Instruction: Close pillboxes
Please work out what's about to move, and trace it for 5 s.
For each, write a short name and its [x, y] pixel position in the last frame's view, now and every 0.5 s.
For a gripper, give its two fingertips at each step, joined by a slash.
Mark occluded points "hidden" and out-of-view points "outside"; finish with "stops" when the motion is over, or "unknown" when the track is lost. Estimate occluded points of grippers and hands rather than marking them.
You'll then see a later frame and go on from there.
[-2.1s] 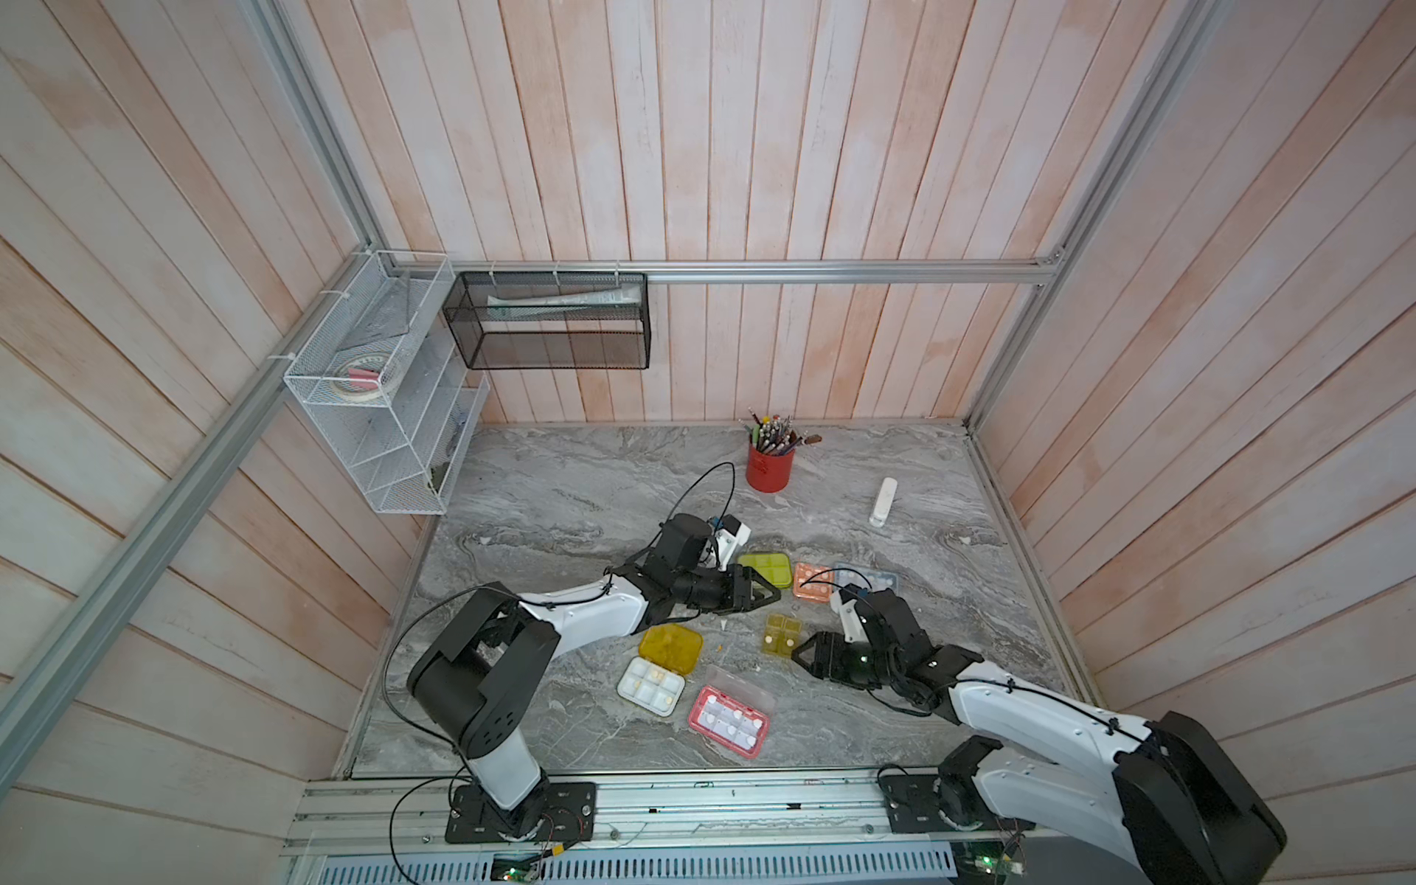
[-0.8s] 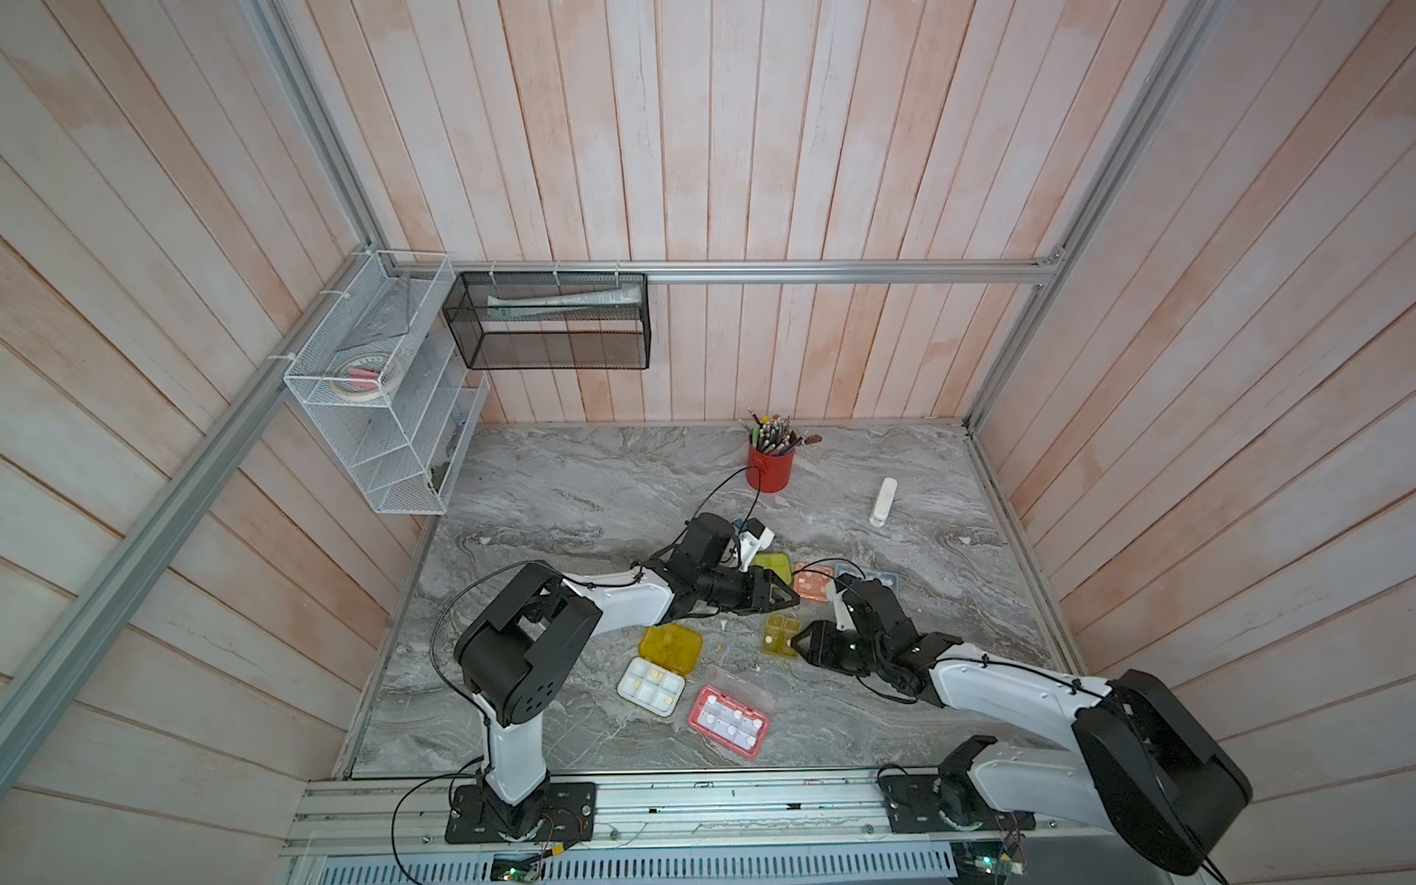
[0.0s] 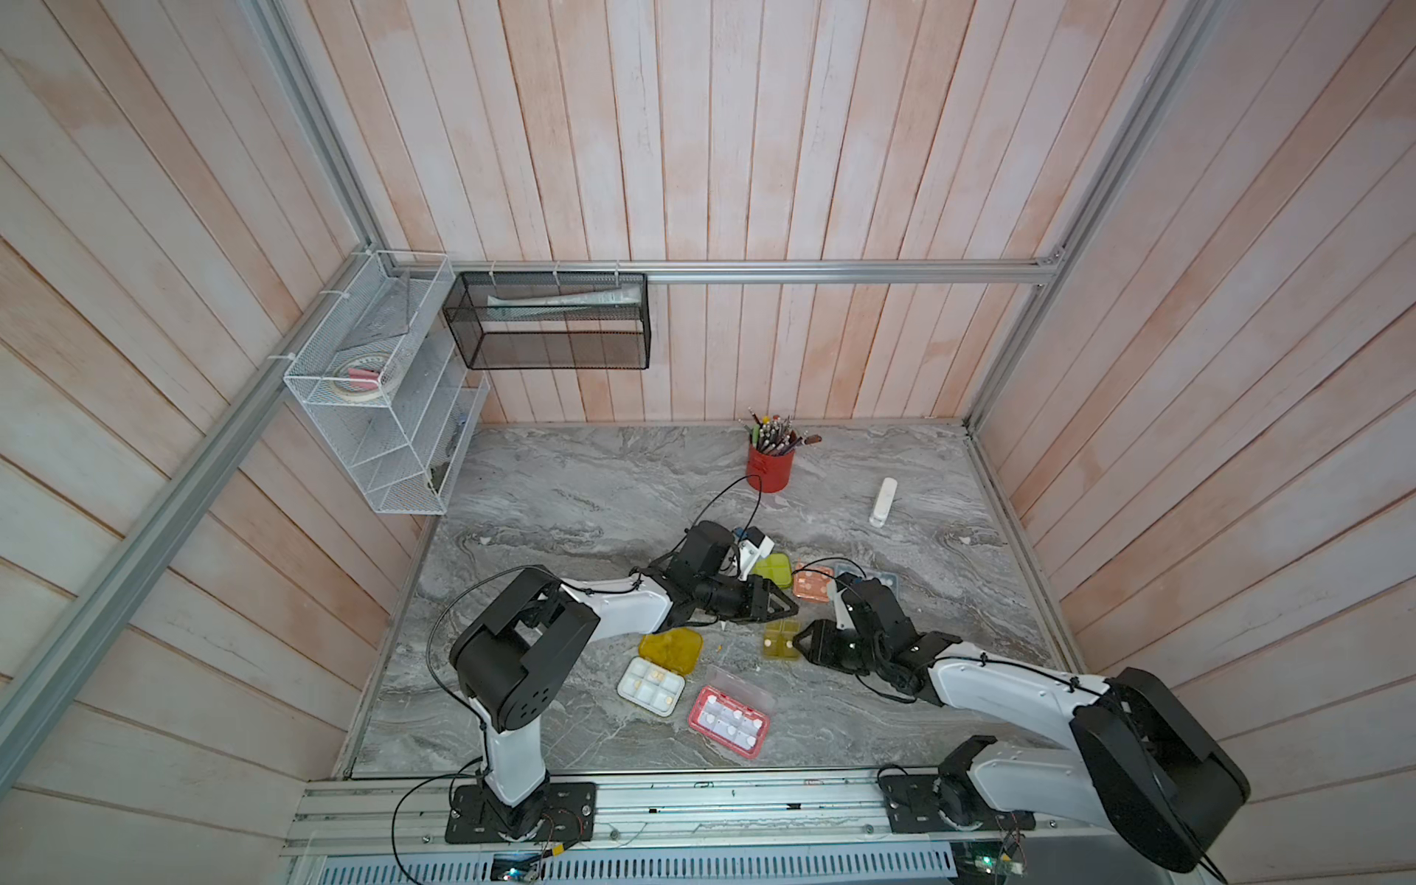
robot's left gripper: [784, 611]/[797, 610] [777, 601]/[790, 600] [776, 604]/[789, 603] [778, 612]/[791, 611] [772, 598]/[781, 597] [771, 610]/[778, 609] [784, 618]/[789, 618] [788, 631]/[792, 631] [784, 629]/[789, 629] [788, 645]/[793, 646] [785, 653]/[789, 654]

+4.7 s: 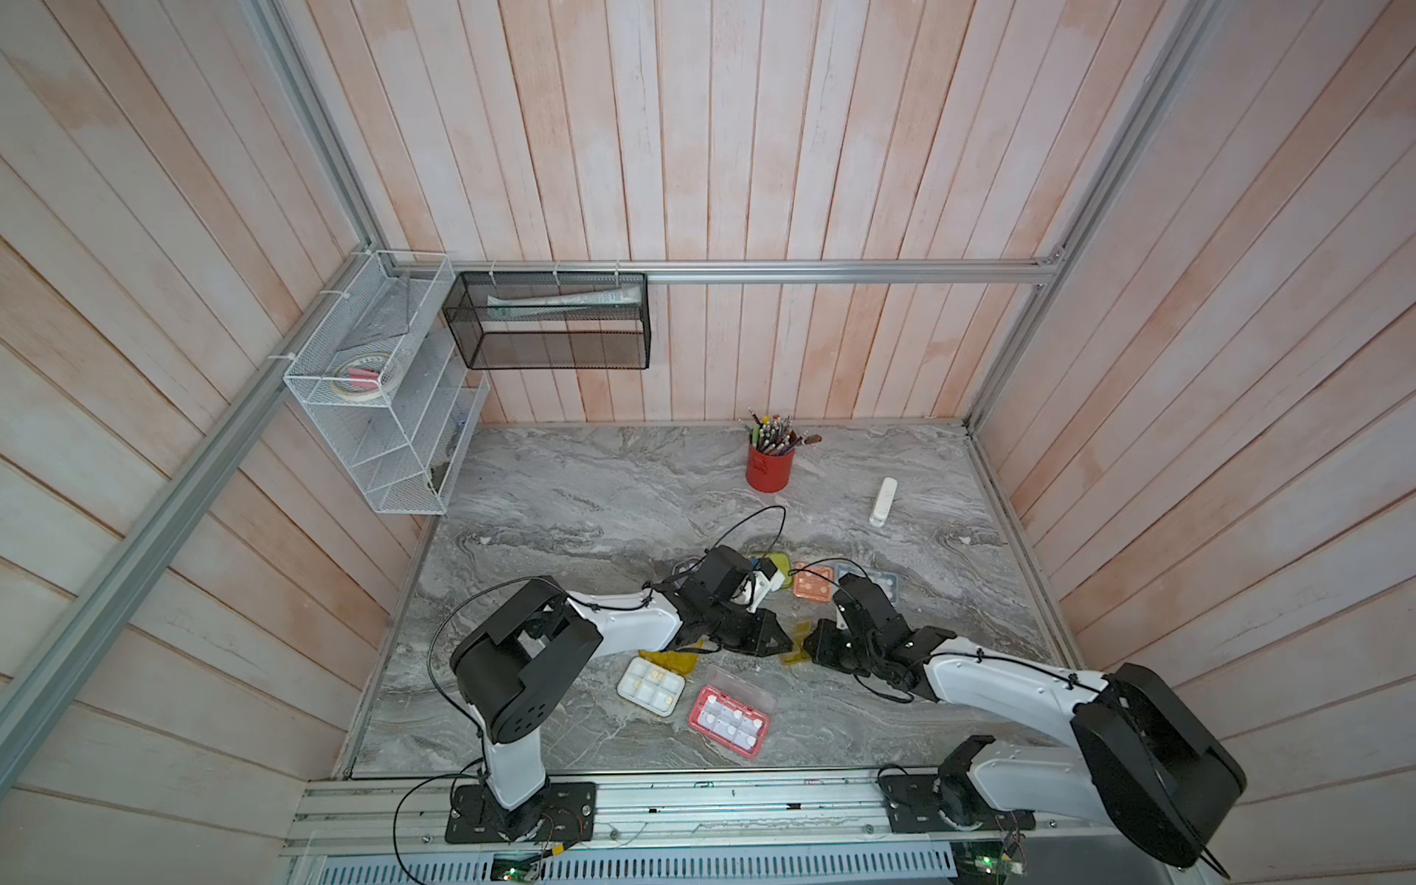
robot's right gripper: [805, 643]/[812, 646] [805, 643]/[813, 646] [806, 643]/[814, 645] [806, 643]/[814, 645] [806, 643]/[814, 645] [804, 640]/[815, 644] [805, 632]/[818, 637] [817, 602]/[832, 607] [808, 593]/[817, 596] [802, 595]/[804, 596] [802, 612]/[804, 613]

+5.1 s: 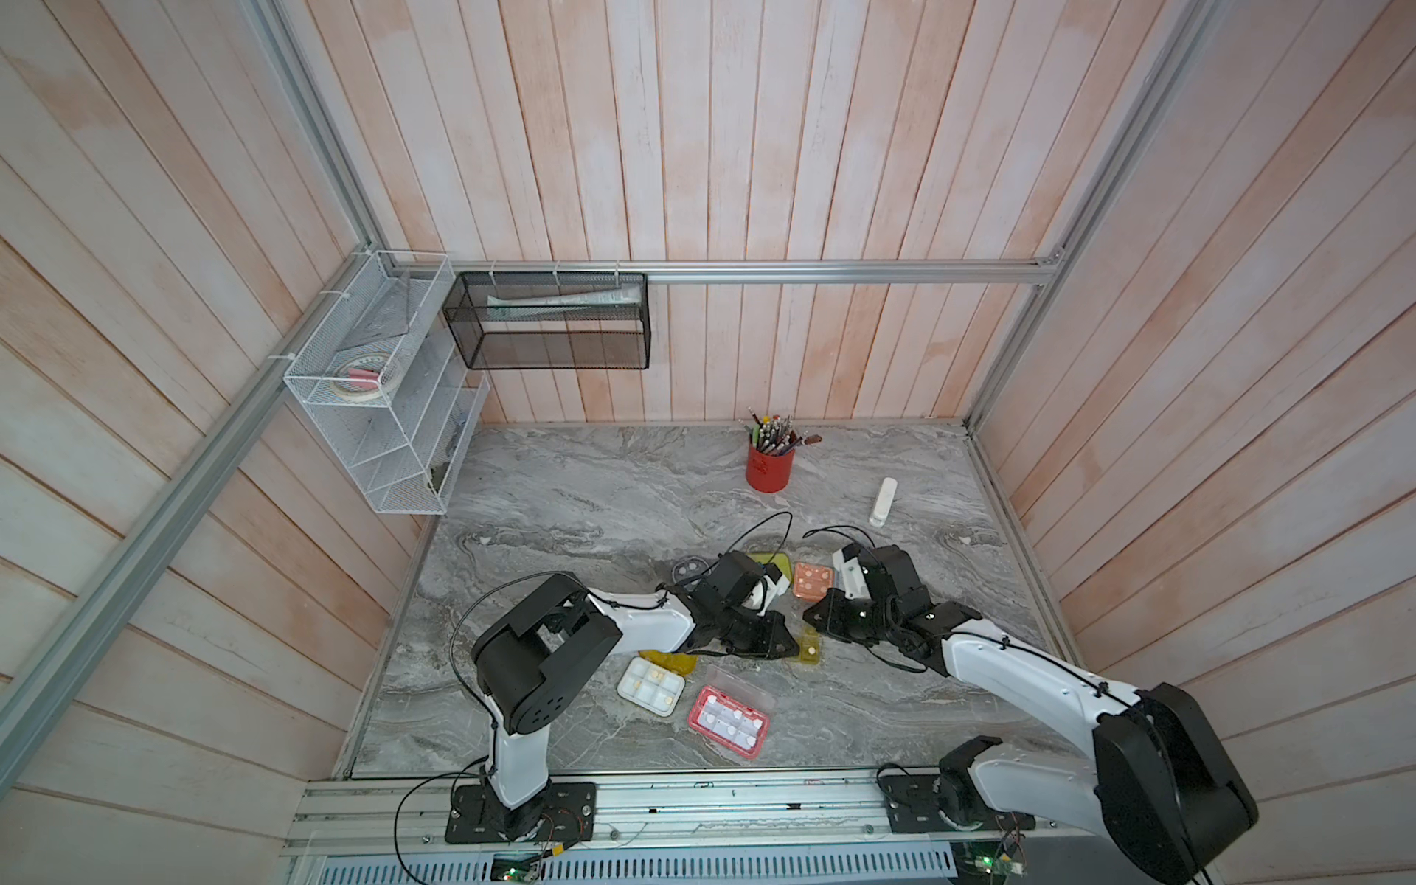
robot's right gripper: [804, 615]/[806, 615] [810, 620]/[811, 621] [813, 615]/[815, 616] [817, 611]/[819, 612] [815, 619]/[816, 620] [812, 634]/[812, 634] [815, 653]/[816, 653] stops

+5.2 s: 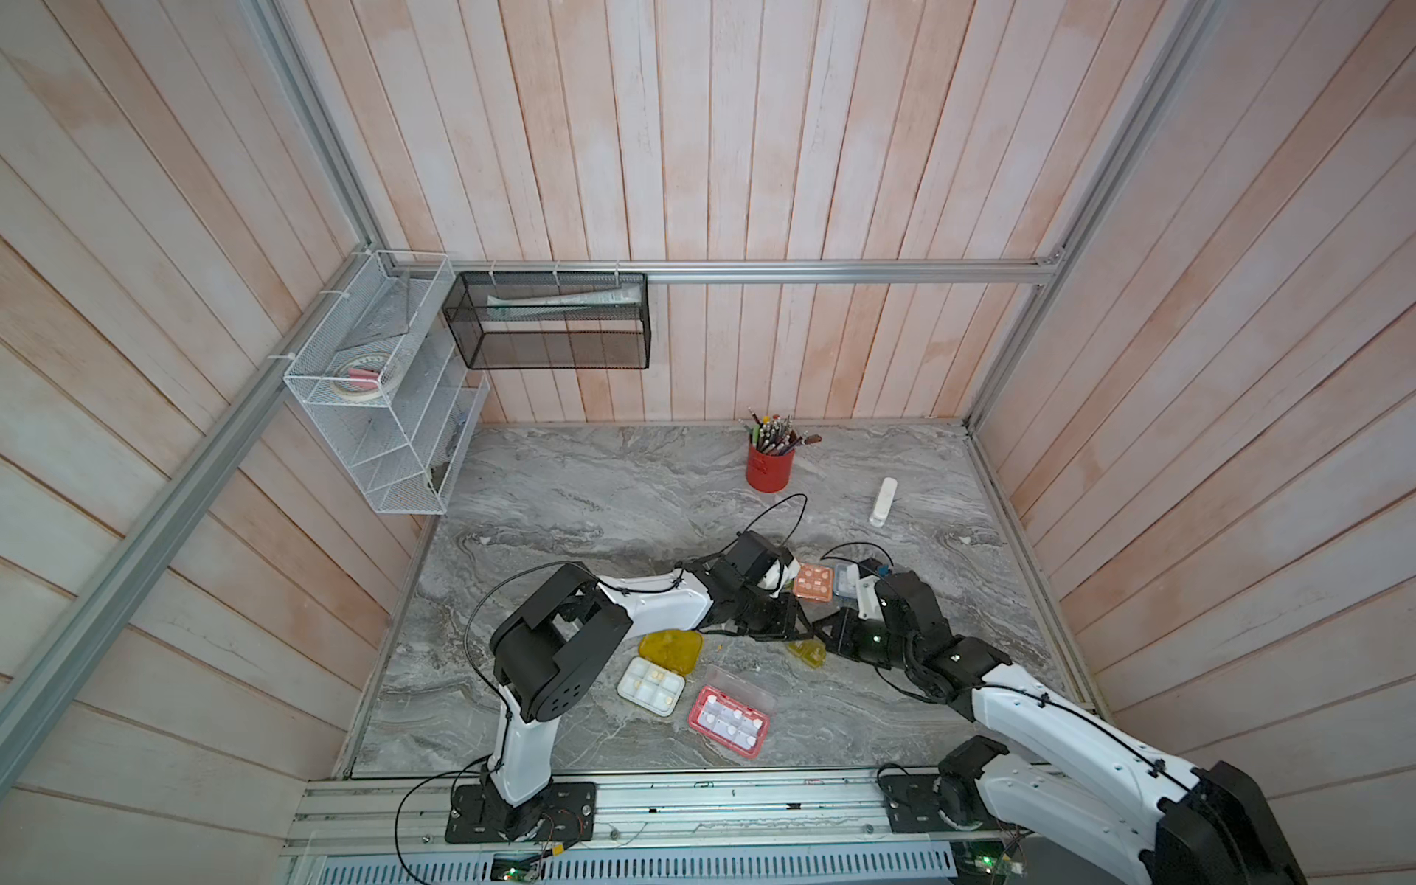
red pillbox with clear lid: [728, 719] [728, 719] [728, 719] [728, 719] [728, 719] [728, 719] [728, 719] [728, 715] [728, 711] [732, 699] [740, 686]
robot's left gripper: [799, 635]/[813, 634] [756, 590]/[774, 589] [689, 631]/[709, 628] stops
robot's right gripper: [813, 626]/[813, 626] [784, 637]/[799, 639] [729, 673]/[749, 662] [726, 694]/[745, 678] [741, 696]/[754, 684] [744, 689]/[755, 679] [747, 692]/[756, 683] [749, 689]/[756, 681] [753, 683]/[758, 678] [758, 677]/[761, 674] [765, 664]/[767, 661]

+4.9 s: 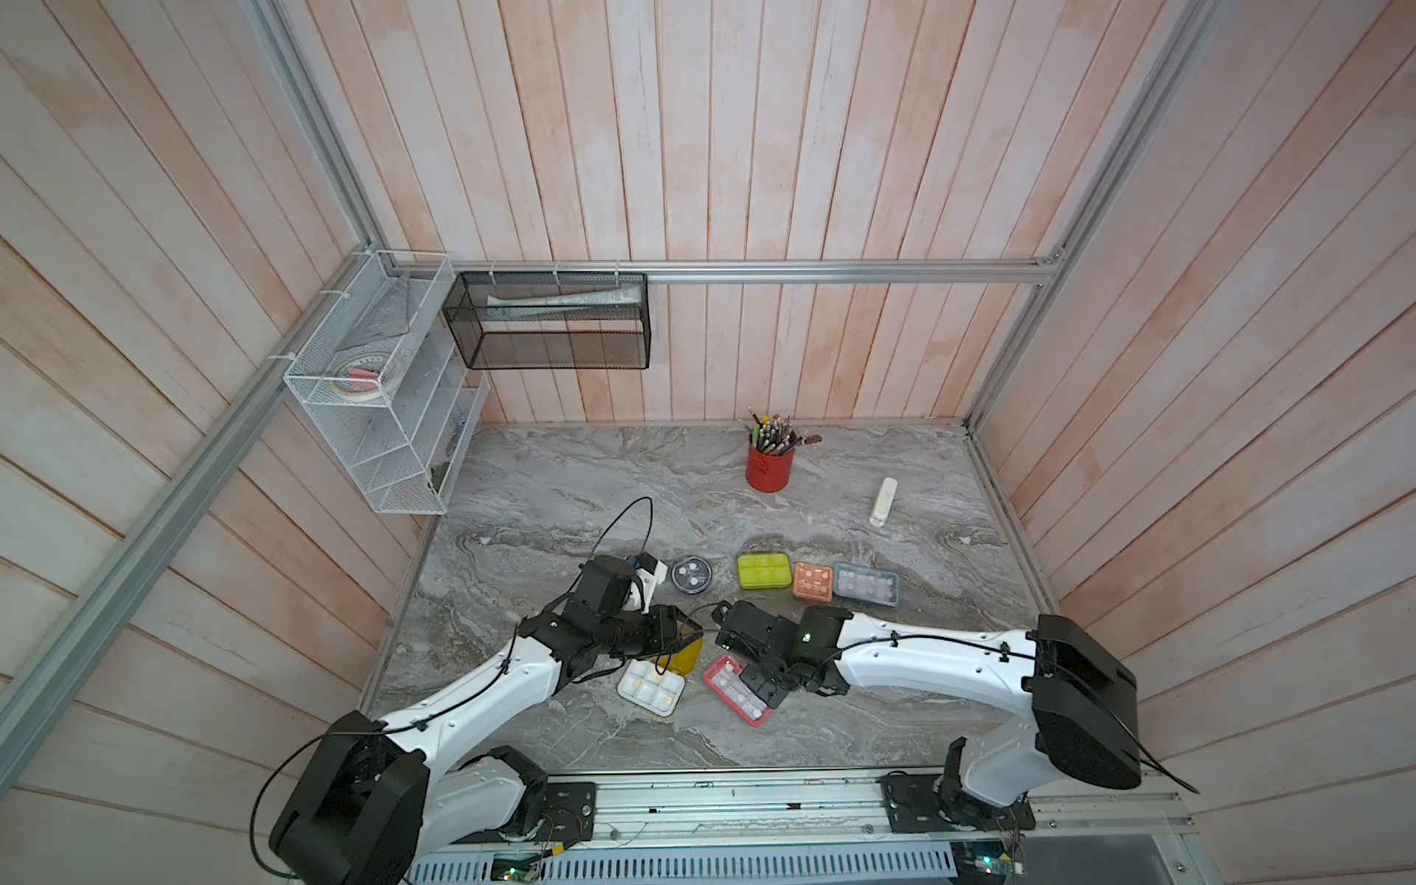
robot's left gripper: [682, 637]/[701, 632] [679, 640]/[698, 635] [677, 639]/[697, 634] [678, 639]/[697, 634] [677, 640]/[696, 635] [678, 640]/[697, 635] [692, 639]/[711, 634] [717, 636]/[736, 632] [721, 636]/[741, 633] stops
robot's right gripper: [763, 668]/[765, 665] [765, 648]/[767, 645] [765, 646]/[767, 640] [760, 651]/[767, 639] [735, 654]/[746, 640] [746, 626]/[763, 616] [780, 671]/[805, 675] [773, 677]/[794, 685] stops

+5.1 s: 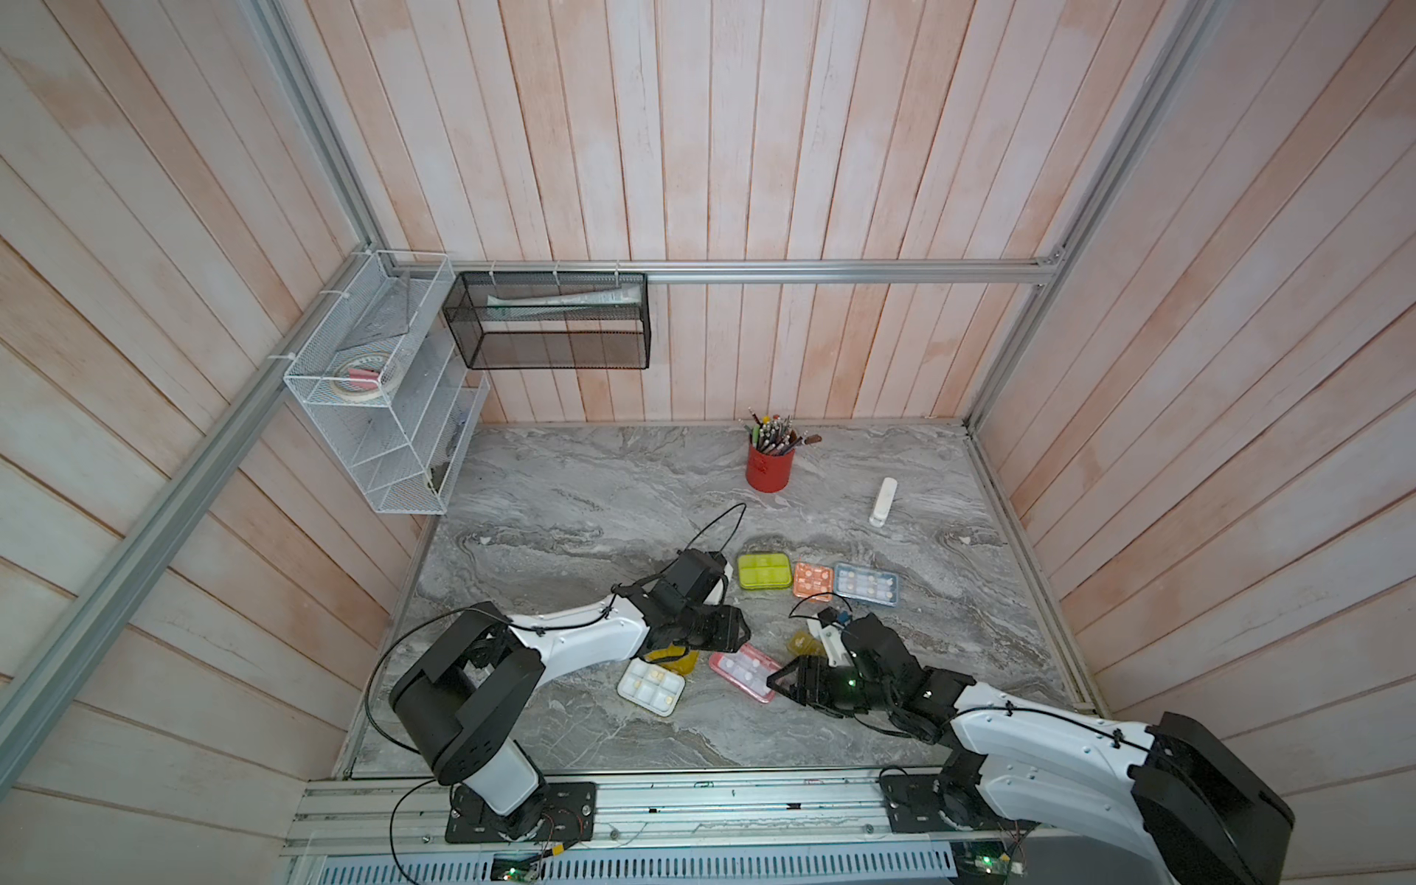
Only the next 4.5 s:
robot's left gripper: [725, 634]/[749, 636] [722, 640]/[746, 642] [720, 656]/[742, 657] [717, 678]/[743, 678] stops

